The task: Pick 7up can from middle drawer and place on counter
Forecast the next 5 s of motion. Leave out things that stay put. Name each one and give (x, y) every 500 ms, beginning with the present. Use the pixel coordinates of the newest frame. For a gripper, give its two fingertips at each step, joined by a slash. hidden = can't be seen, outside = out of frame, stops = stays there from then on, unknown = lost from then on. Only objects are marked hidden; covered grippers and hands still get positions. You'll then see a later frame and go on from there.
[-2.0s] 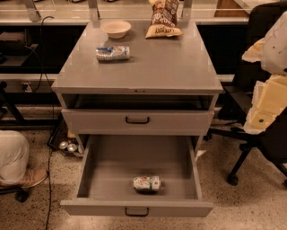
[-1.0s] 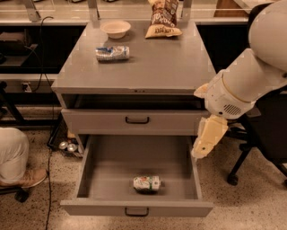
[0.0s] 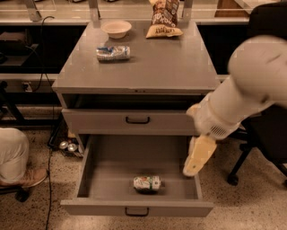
white and green 7up can: (147, 184) (147, 184) (147, 184) (147, 184) (147, 184) (147, 184) (147, 184) (148, 183) (149, 181) (160, 171) (168, 158)
robot gripper with yellow fingers: (187, 113)/(187, 174) (168, 143)/(167, 197) (162, 151)/(160, 201) (160, 152)/(157, 199) (157, 152)/(151, 194) (155, 153)/(148, 192) (151, 155)/(143, 193) (145, 165)/(140, 191) (141, 172)/(141, 188) (152, 160)/(151, 179) (160, 146)/(160, 168)

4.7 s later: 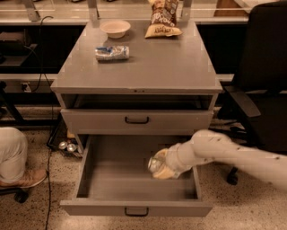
white and green 7up can: (164, 168) (171, 154) (177, 140) (183, 122) (185, 109) (181, 95) (170, 75) (155, 58) (139, 56) (124, 58) (109, 60)
robot gripper with yellow fingers: (155, 156)/(155, 176) (162, 142)/(162, 164) (169, 127)/(170, 152) (174, 109)/(177, 137) (175, 96)/(180, 126) (170, 83)/(178, 112) (157, 65)/(170, 92) (140, 50)/(158, 73) (124, 50)/(144, 71) (109, 54)/(130, 71) (95, 57)/(116, 71)

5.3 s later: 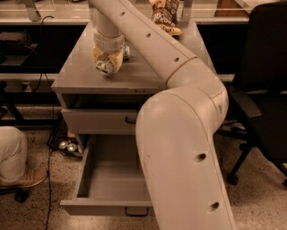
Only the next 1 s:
white and green 7up can: (109, 61) (113, 63) (119, 63)
robot gripper with yellow fingers: (95, 58)/(116, 71) (93, 57)/(121, 72) (84, 48)/(132, 71)

